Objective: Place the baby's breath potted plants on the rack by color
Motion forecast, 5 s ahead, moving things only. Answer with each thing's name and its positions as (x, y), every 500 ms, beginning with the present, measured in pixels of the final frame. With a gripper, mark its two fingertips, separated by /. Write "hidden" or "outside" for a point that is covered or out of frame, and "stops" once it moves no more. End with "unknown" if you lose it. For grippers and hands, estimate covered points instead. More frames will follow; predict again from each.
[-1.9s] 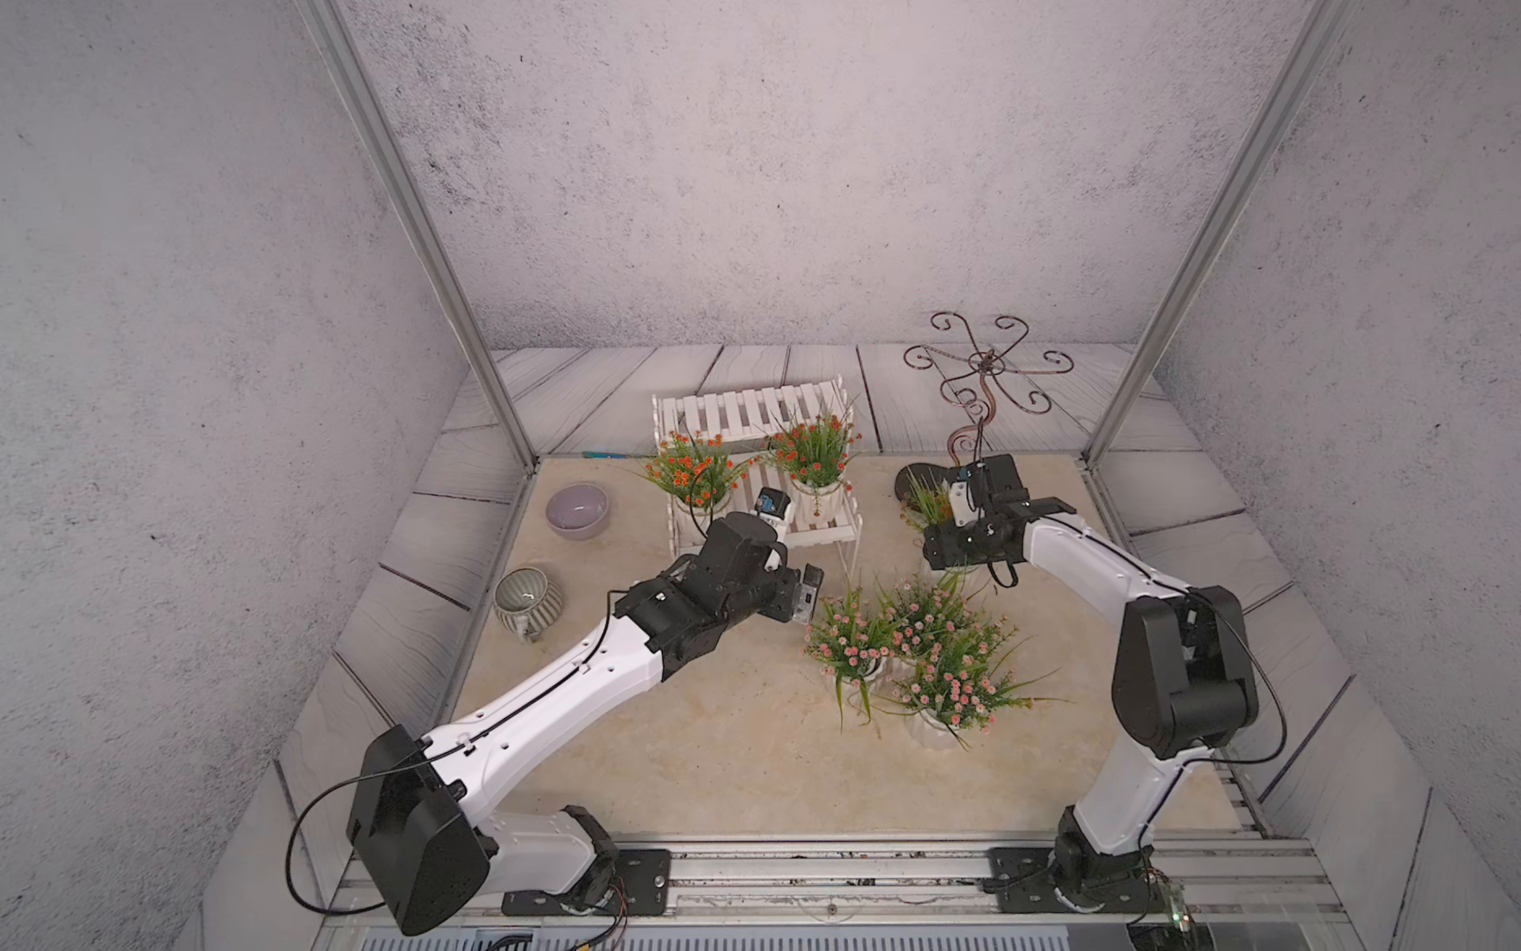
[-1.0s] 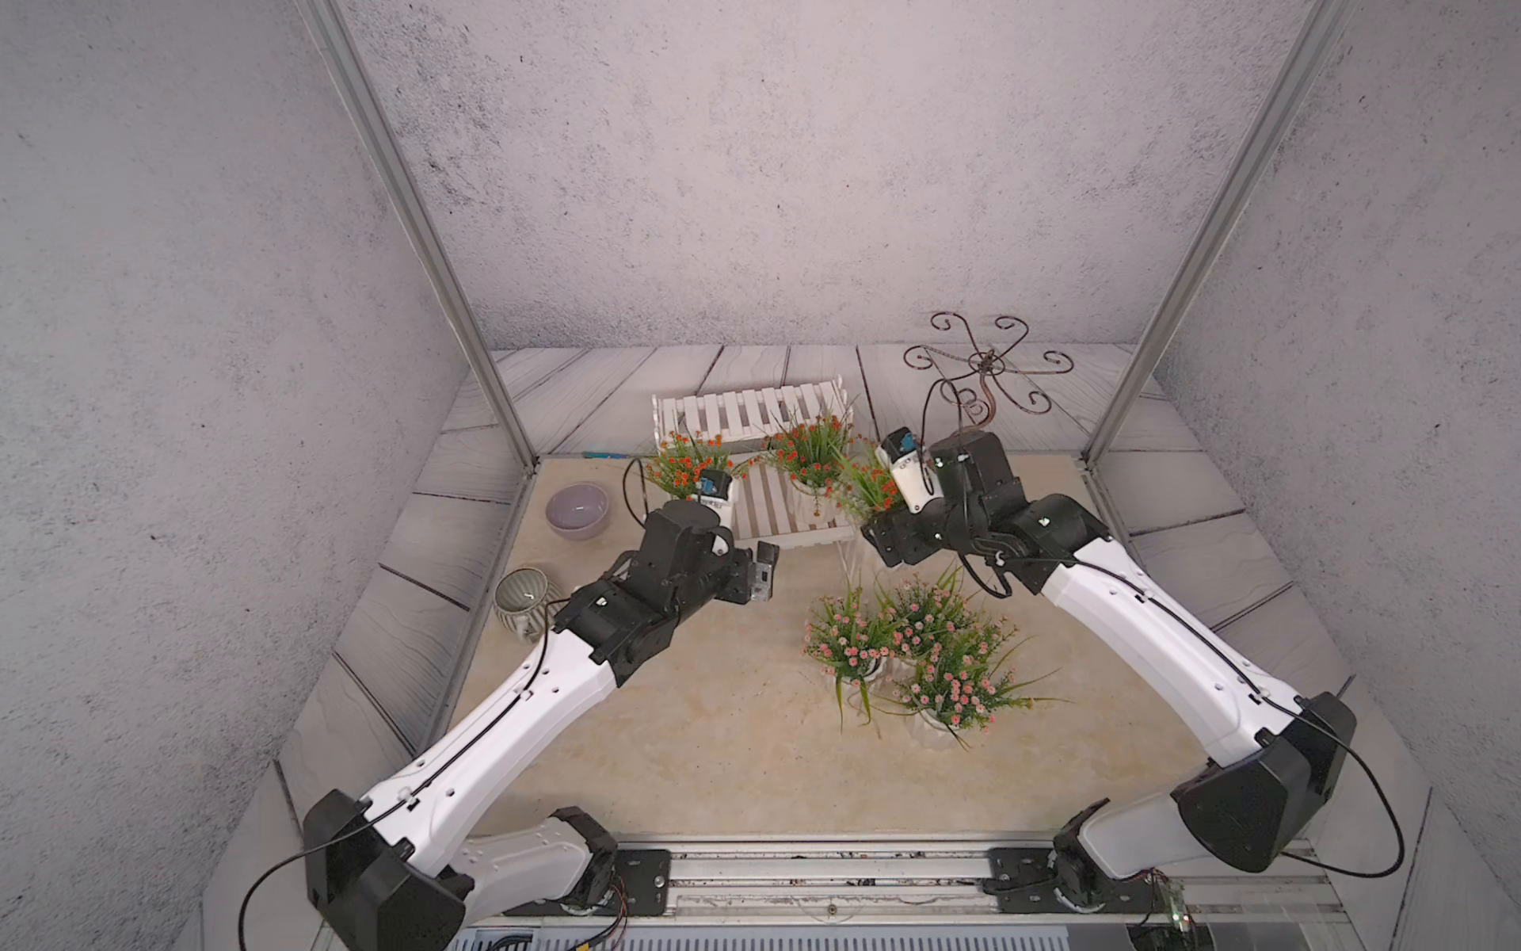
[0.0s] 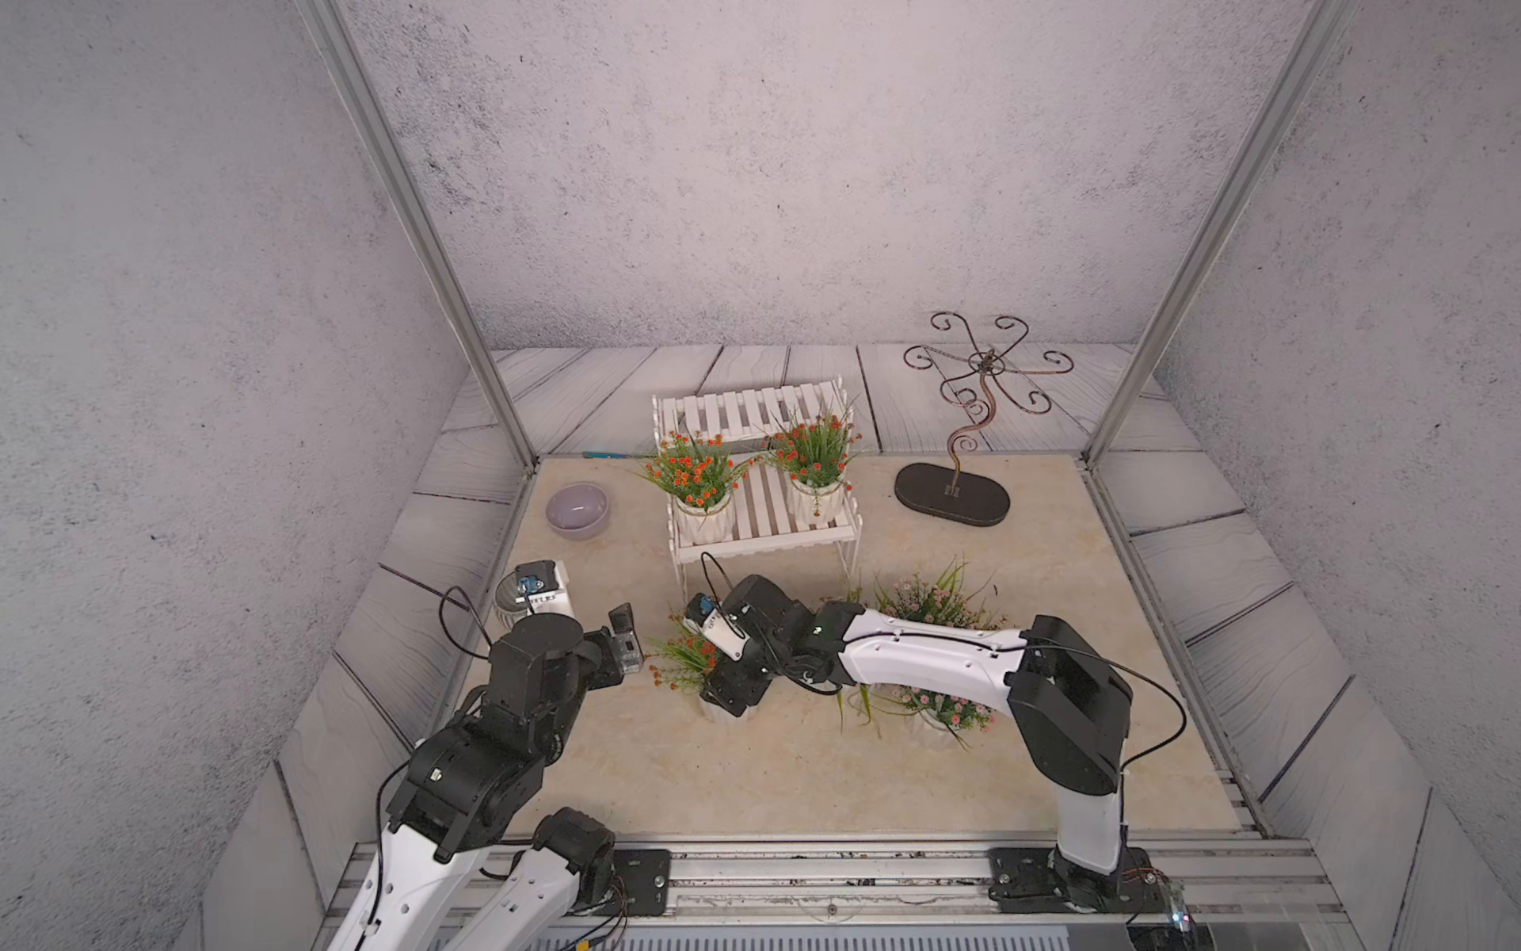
orange-flowered potted plant: (696, 487) (696, 487) (696, 487) (696, 487) (696, 487) (696, 487) (696, 487) (696, 487) (696, 487) (692, 504) (711, 516)
robot's left gripper: (556, 624)/(629, 609) (582, 632)/(652, 618) (622, 637)/(691, 632) (686, 695)/(753, 700) (680, 706)/(746, 697) (694, 690)/(758, 683) (704, 673)/(759, 668) stops
robot's right gripper: (703, 694)/(733, 650) (704, 706)/(738, 654) (809, 564)/(858, 529) (844, 541)/(895, 524) (843, 538)/(892, 524) (845, 534)/(893, 521) (846, 533)/(894, 520) (841, 534)/(882, 527) (844, 522)/(858, 520) (843, 520)/(850, 518) (868, 541)/(876, 540)

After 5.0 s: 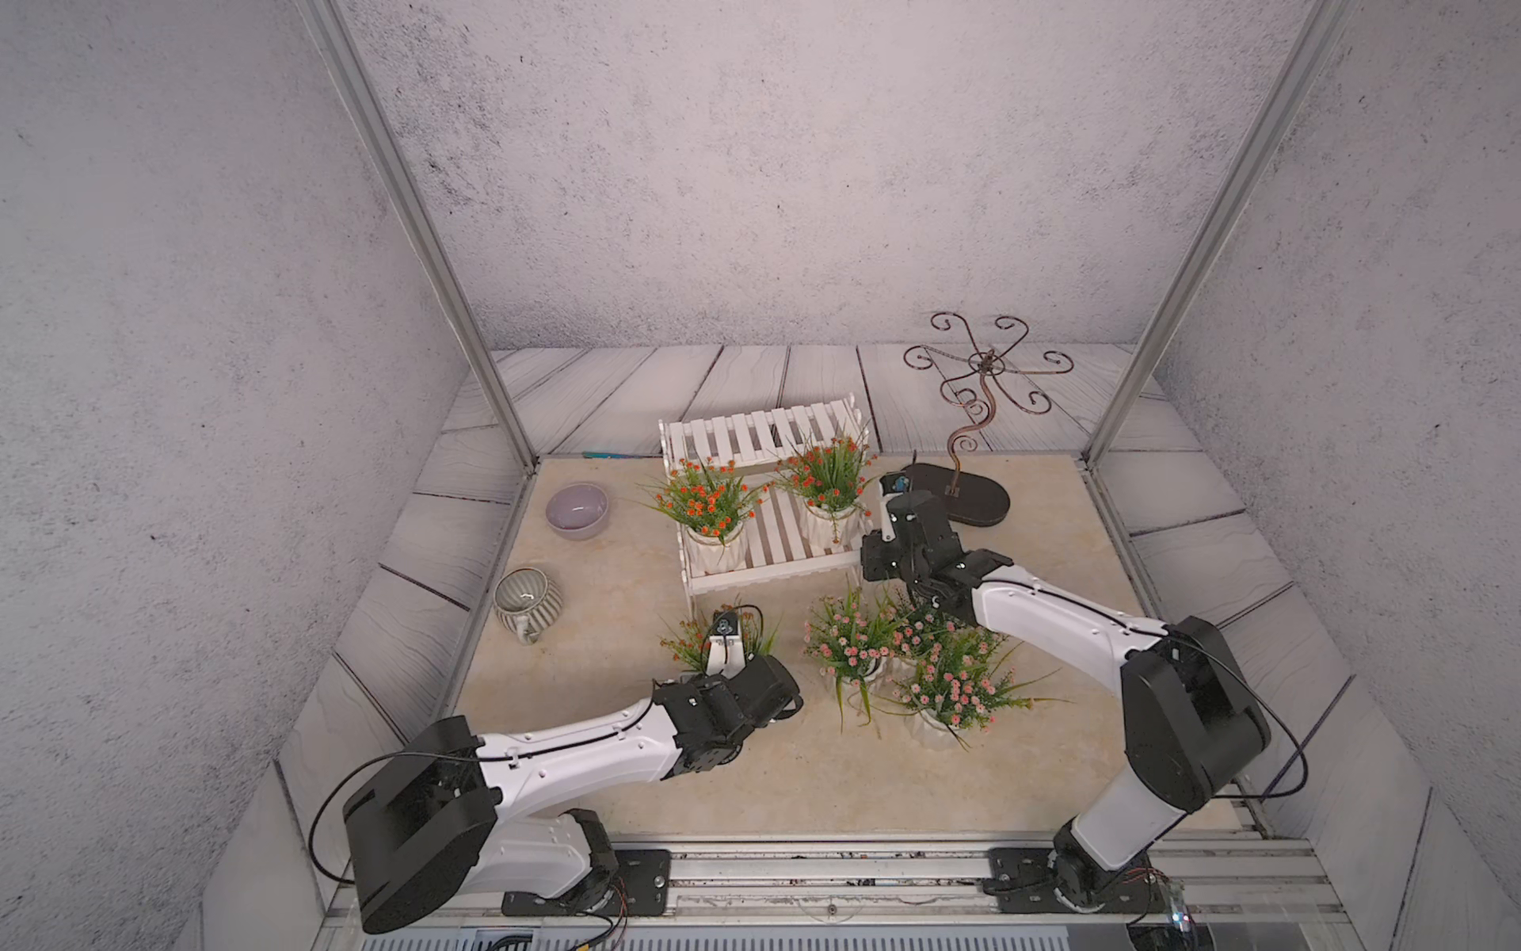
orange-flowered potted plant: (718, 661) (722, 661) (750, 639) (768, 602) (781, 554) (790, 522) (791, 514) stops
orange-flowered potted plant: (829, 490) (853, 499) stops
robot's left gripper: (707, 679)/(763, 678) (709, 676)/(766, 679) (741, 653)/(799, 663) (770, 595)/(831, 611) (769, 545)/(829, 561) (772, 533)/(828, 550) (775, 514)/(830, 528) (776, 508)/(830, 521) (774, 506)/(830, 519) (771, 499)/(834, 513) (752, 485)/(820, 500)
robot's right gripper: (868, 541)/(876, 540) (875, 556)/(928, 555) (907, 555)/(971, 552) (925, 556)/(990, 555) (929, 556)/(993, 556) (925, 562)/(988, 561) (924, 562)/(987, 561) (922, 564)/(984, 562) stops

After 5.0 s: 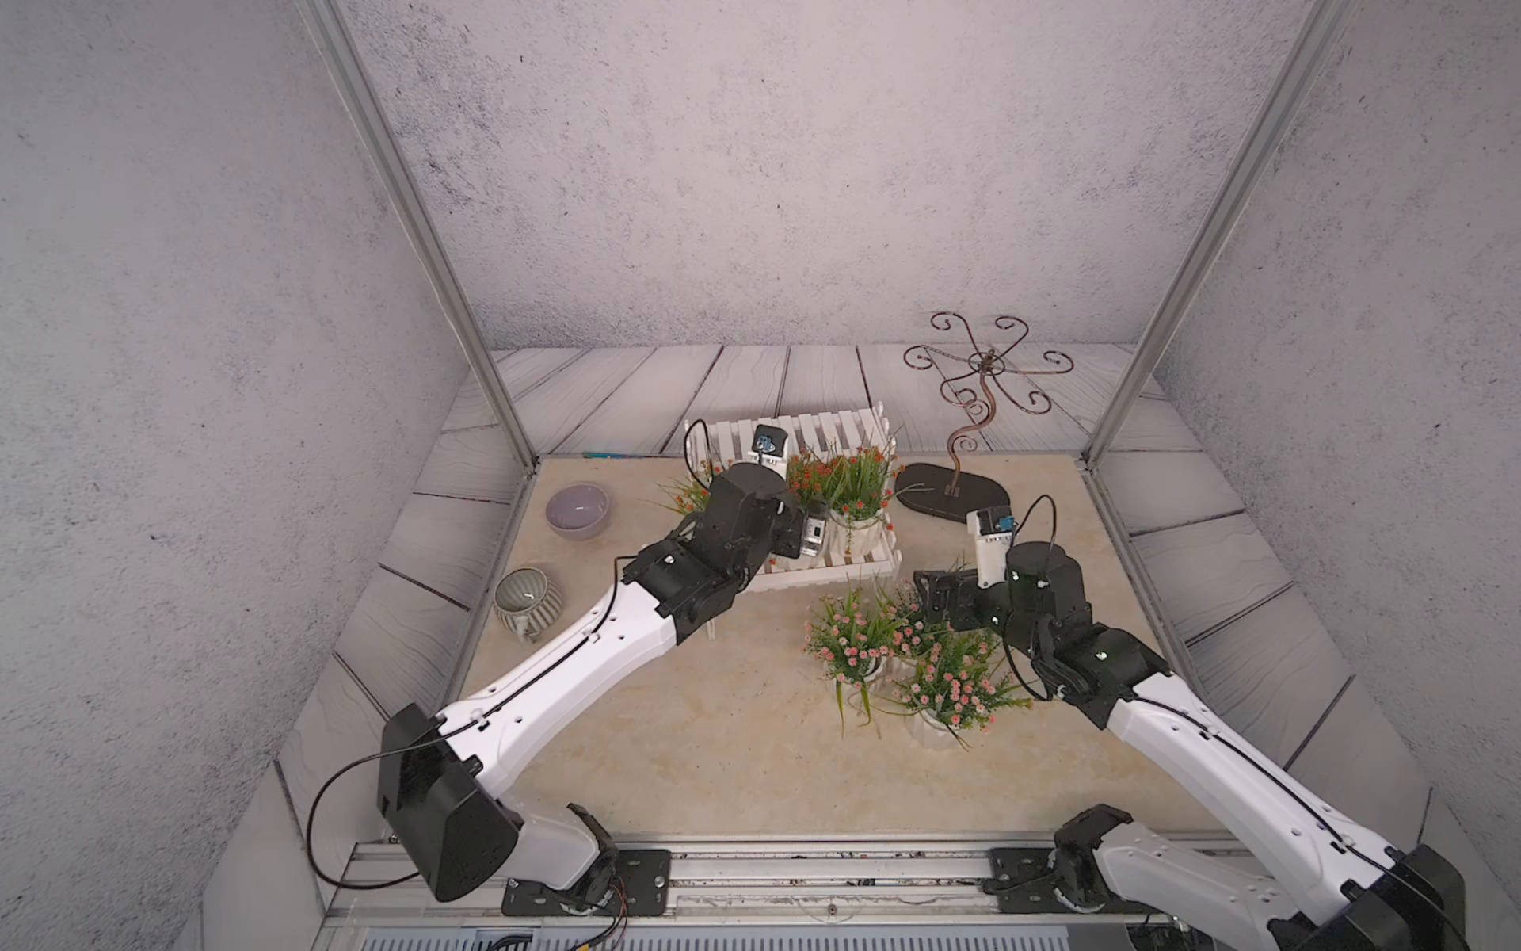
pink-flowered potted plant: (853, 647) (853, 647) (856, 642) (862, 634) (865, 630) (871, 627) (869, 635) (863, 659) (822, 678) (789, 637) (747, 512)
robot's left gripper: (752, 485)/(820, 500) (764, 608)/(823, 648) (808, 687)/(855, 736) (832, 672)/(879, 717) (834, 637)/(884, 675) (846, 621)/(894, 657) (858, 611)/(900, 644) (841, 653)/(882, 695) (798, 669)/(844, 716) (760, 629)/(816, 671) (718, 513)/(790, 544)
robot's right gripper: (918, 574)/(979, 566) (911, 543)/(969, 534) (960, 500)/(1011, 506) (955, 501)/(1003, 505) (951, 507)/(997, 509) (948, 508)/(993, 509) (948, 509)/(993, 509) (920, 530)/(967, 528) (885, 552)/(923, 547) (876, 554)/(894, 550) (884, 550)/(892, 549)

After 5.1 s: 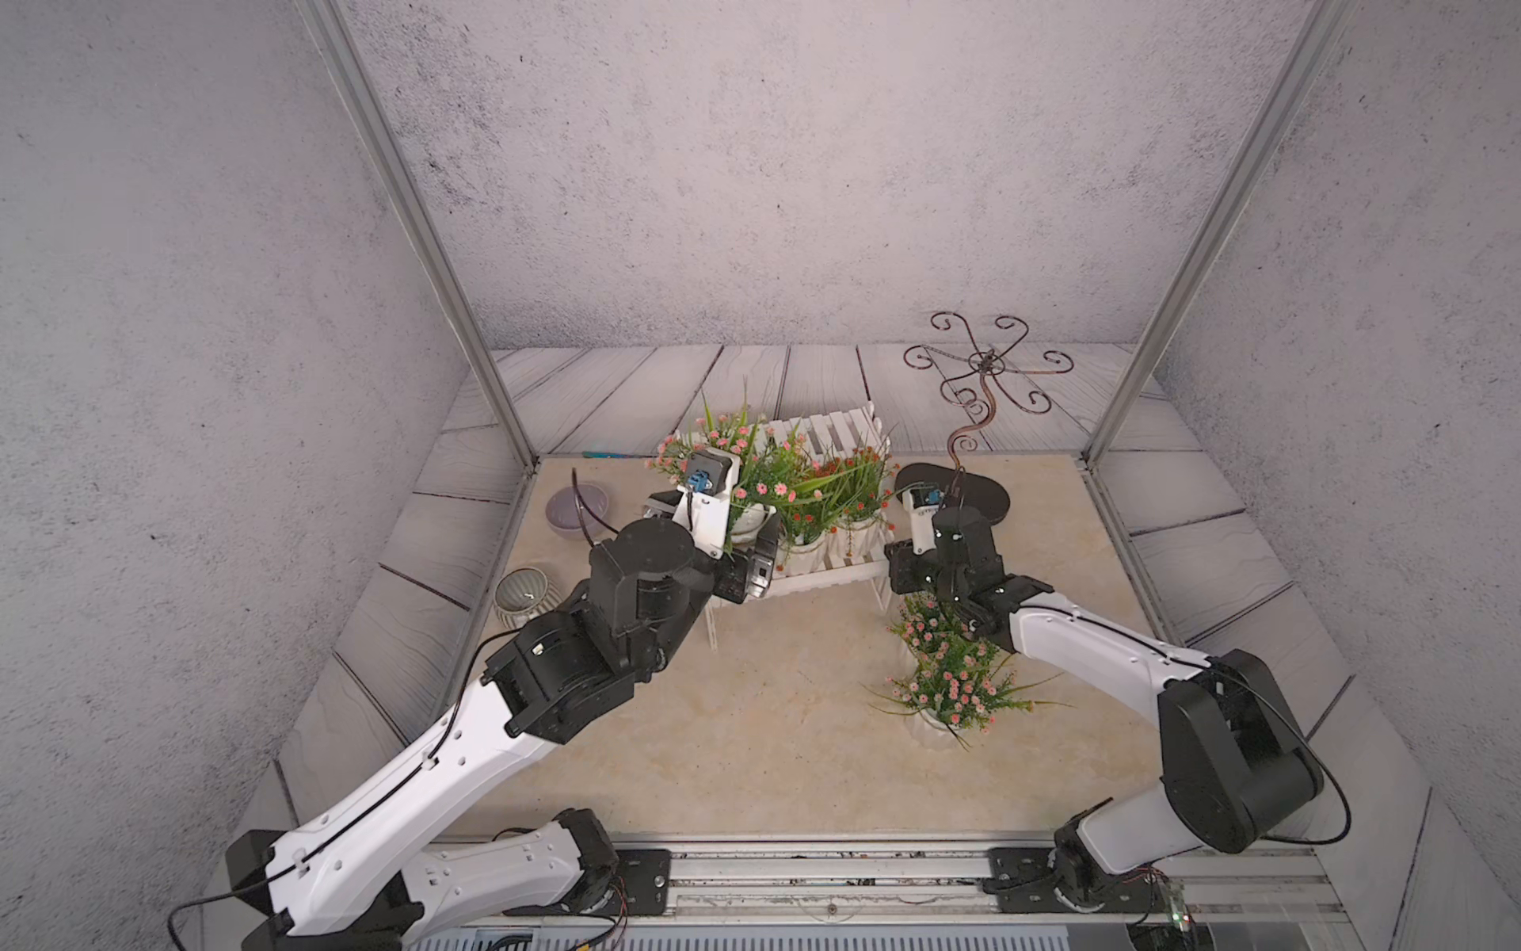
pink-flowered potted plant: (739, 487) (732, 433) (732, 407) (726, 406) stops
robot's left gripper: (704, 492)/(777, 518) (694, 442)/(762, 457) (698, 415)/(761, 425) (690, 408)/(751, 416) (675, 389)/(737, 395) (684, 411)/(743, 417) (682, 419)/(741, 426) (683, 420)/(742, 428) (680, 424)/(745, 434) (679, 421)/(745, 431) (691, 406)/(756, 418)
robot's right gripper: (884, 551)/(891, 550) (885, 558)/(892, 557) (887, 569)/(894, 568) (887, 570)/(894, 569) (887, 570)/(894, 569) (887, 571)/(894, 570) (886, 571)/(893, 570) (874, 577)/(895, 573) (853, 592)/(906, 576) stops

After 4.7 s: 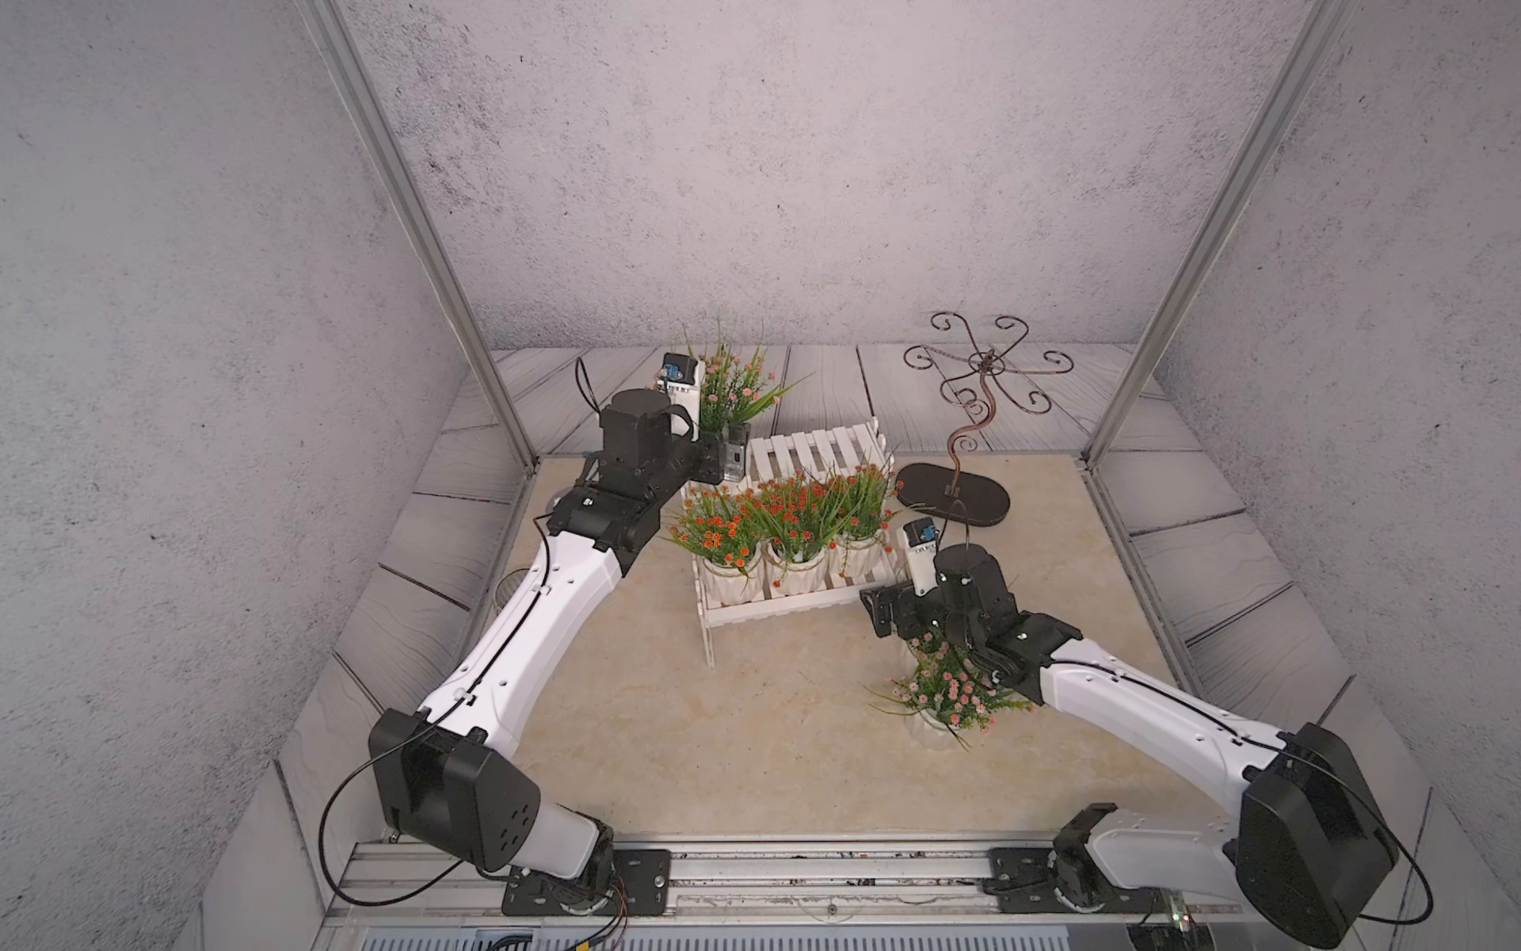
robot's left gripper: (684, 417)/(749, 428) (698, 397)/(762, 410) (691, 375)/(758, 391) (645, 314)/(726, 335) (793, 474)/(857, 528) (831, 684)/(878, 747) (885, 708)/(927, 770) (922, 690)/(968, 747) (938, 660)/(989, 711) (936, 673)/(985, 724) (933, 675)/(977, 719)
robot's right gripper: (863, 594)/(918, 576) (866, 589)/(922, 571) (867, 587)/(924, 569) (890, 562)/(948, 547) (981, 505)/(1033, 517) (1001, 492)/(1047, 511) (1003, 488)/(1049, 505) (1010, 486)/(1058, 500) (1008, 493)/(1057, 506) stops

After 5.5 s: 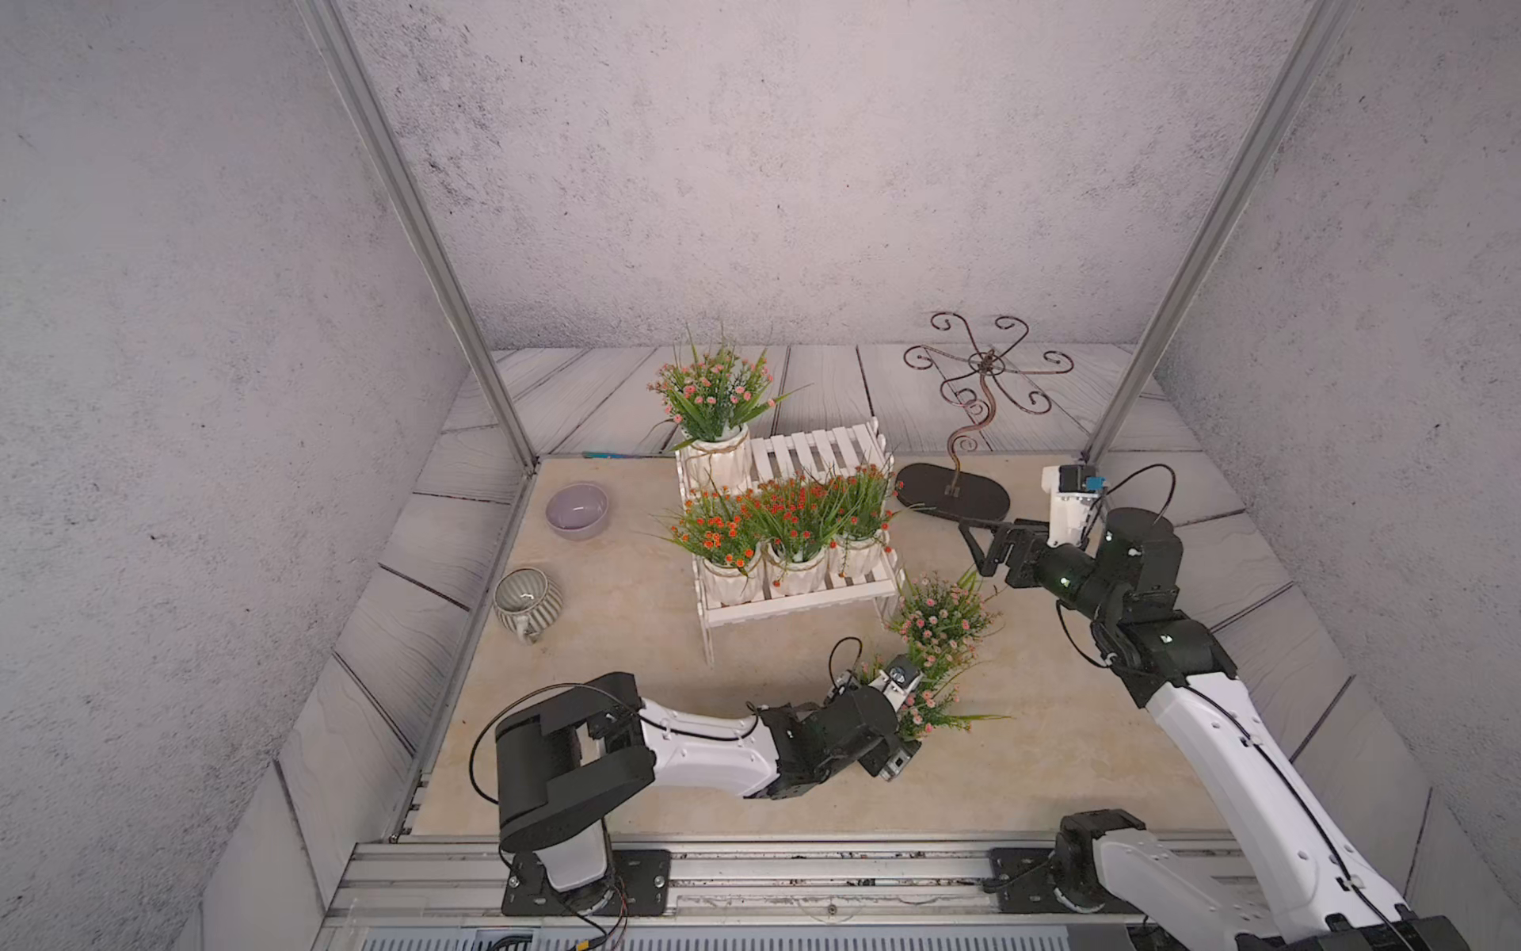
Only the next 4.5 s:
pink-flowered potted plant: (913, 706) (895, 695) (877, 685) (858, 688) (839, 692) stops
robot's left gripper: (873, 686)/(917, 730) (844, 684)/(891, 722) (828, 680)/(877, 715) (809, 663)/(868, 700) (755, 592)/(822, 613) (726, 540)/(794, 550) (717, 533)/(786, 553) (725, 546)/(788, 586) (725, 557)/(787, 598) (725, 561)/(786, 603)
robot's right gripper: (962, 523)/(1013, 524) (928, 554)/(979, 547) (909, 604)/(959, 589) (909, 631)/(958, 612) (884, 693)/(928, 654) (859, 784)/(906, 733) (825, 759)/(875, 716) (813, 730)/(868, 702) (806, 711)/(863, 686) (801, 700)/(858, 678)

